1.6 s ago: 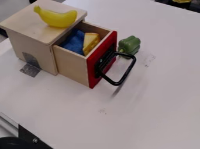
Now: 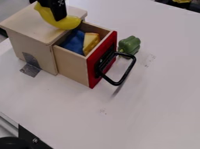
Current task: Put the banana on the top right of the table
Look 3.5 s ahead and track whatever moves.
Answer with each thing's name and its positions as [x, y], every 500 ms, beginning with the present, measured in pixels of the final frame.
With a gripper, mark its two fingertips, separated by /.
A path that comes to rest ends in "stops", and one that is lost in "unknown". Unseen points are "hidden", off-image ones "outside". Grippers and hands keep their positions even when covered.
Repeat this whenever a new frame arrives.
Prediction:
yellow toy banana: [57, 18] [70, 20] [78, 21] [87, 17] [129, 2] [164, 18] [179, 32] [182, 39]
black robot gripper: [45, 8]/[62, 19] [49, 18]/[60, 25] [51, 25]/[58, 29] [58, 22]/[64, 25] [95, 5]/[102, 7] [134, 21]/[142, 24] [151, 35]/[159, 38] [157, 43]/[165, 47]

